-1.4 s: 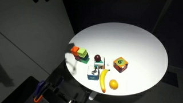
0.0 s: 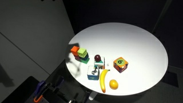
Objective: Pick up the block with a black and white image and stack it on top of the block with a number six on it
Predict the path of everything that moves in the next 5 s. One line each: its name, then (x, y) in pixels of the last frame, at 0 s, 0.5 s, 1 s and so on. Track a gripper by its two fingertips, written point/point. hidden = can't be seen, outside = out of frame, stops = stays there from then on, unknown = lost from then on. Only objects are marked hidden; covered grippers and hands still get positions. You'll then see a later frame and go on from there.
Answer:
gripper: (55, 1)/(44, 1) (62, 6)/(52, 5) (72, 16)/(61, 13) (78, 22)/(67, 19) (80, 24)/(69, 20) (80, 24)/(69, 20) (86, 30)/(74, 26) (92, 41)/(80, 36) (96, 52)/(84, 47) (99, 63)/(86, 58) (102, 71)/(89, 65)

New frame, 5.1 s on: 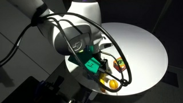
blue block with black and white image: (93, 73) (93, 73) (93, 73) (93, 73) (93, 73) (93, 73) (93, 72) (94, 71) (94, 70) (95, 66) (99, 62)
gripper: (102, 71)/(89, 66) (102, 71)/(89, 66) (99, 72)/(87, 67) (98, 72)/(86, 68) (98, 71)/(86, 69) (98, 72)/(87, 70) (97, 74)/(88, 73) (97, 72)/(91, 72) (96, 70)/(92, 69) (97, 66)/(93, 65) (101, 61)/(98, 60)

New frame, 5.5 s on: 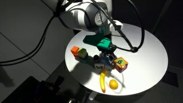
blue block with black and white image: (107, 59) (113, 59) (118, 58) (120, 58) (121, 57) (122, 58) (123, 59) (123, 59) (123, 60) (122, 58) (122, 57)
gripper: (108, 58)/(105, 56) (114, 56)/(112, 55) (119, 57)/(117, 55) (121, 56)/(119, 55) (122, 56)/(119, 54) (123, 57)/(121, 56) (124, 59)/(122, 57) (126, 60)/(120, 56) (128, 61)/(118, 54) (126, 59)/(116, 53) (124, 58)/(114, 52)

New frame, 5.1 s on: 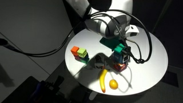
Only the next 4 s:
blue block with black and white image: (122, 57) (122, 57) (124, 59) stops
gripper: (123, 57)/(113, 51) (122, 56)/(112, 50) (122, 56)/(111, 50) (119, 54)/(109, 49) (114, 52)/(103, 47) (108, 51)/(96, 46) (102, 51)/(90, 46) (100, 48)/(88, 44) (100, 47)/(87, 43)

